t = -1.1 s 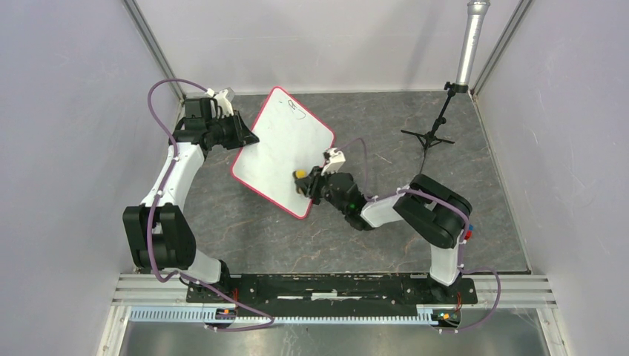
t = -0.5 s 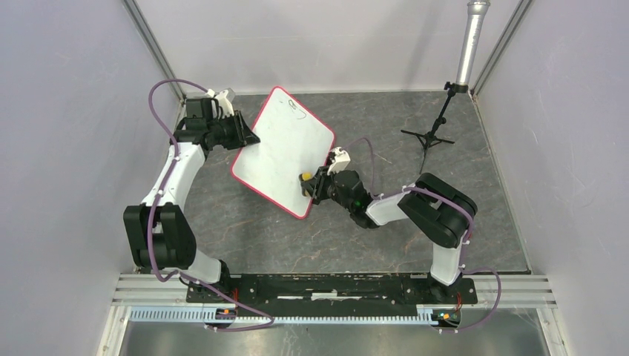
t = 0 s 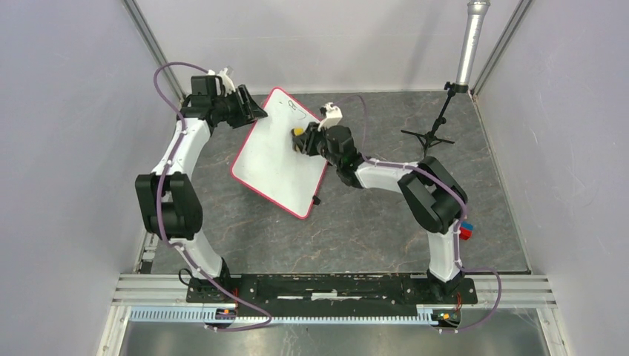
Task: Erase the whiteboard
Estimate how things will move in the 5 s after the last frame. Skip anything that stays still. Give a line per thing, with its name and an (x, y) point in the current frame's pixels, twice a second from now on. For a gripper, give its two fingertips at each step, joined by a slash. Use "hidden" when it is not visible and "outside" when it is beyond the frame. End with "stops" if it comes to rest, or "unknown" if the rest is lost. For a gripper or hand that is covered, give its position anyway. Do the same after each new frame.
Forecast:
yellow bone-shaped eraser: (298, 138) (294, 125) (289, 121) (287, 111) (294, 104) (297, 103) (292, 103) (298, 109) (309, 121) (309, 128) (335, 147)
robot's left gripper: (256, 119)/(266, 114) (265, 115)/(268, 114) (268, 114)/(268, 113) (269, 113)/(270, 113) (272, 114)/(272, 114) (270, 115)/(270, 115) (273, 114)/(274, 114) (271, 115)/(272, 115) (271, 115)/(271, 115) (271, 115)/(272, 115) (262, 117)/(278, 117)
robot's right gripper: (294, 138)/(301, 137) (277, 121)/(297, 116) (284, 120)/(298, 117) (285, 118)/(291, 117) (286, 98)/(292, 97) (306, 114)/(311, 113) (283, 103)/(288, 101) (300, 114)/(305, 113) (296, 122)/(301, 121) (302, 130)/(307, 129) (337, 150)/(343, 148)

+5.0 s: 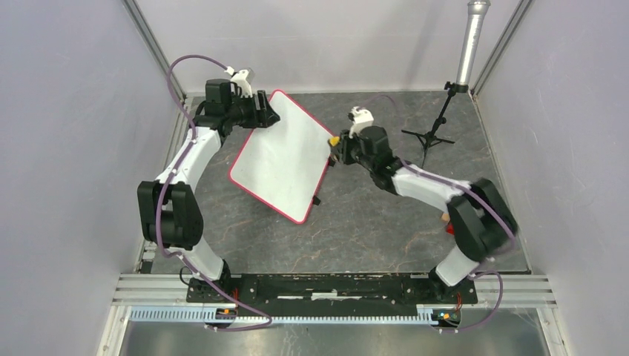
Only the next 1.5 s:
yellow bone-shaped eraser: (335, 147) hidden hidden (411, 209)
robot's left gripper: (263, 117)/(278, 117) (239, 103)/(263, 104) (253, 108)/(280, 116) (185, 146)/(214, 166)
robot's right gripper: (334, 148)/(340, 147) (396, 195)/(404, 194) (399, 206)/(427, 205) (440, 153)/(478, 150)

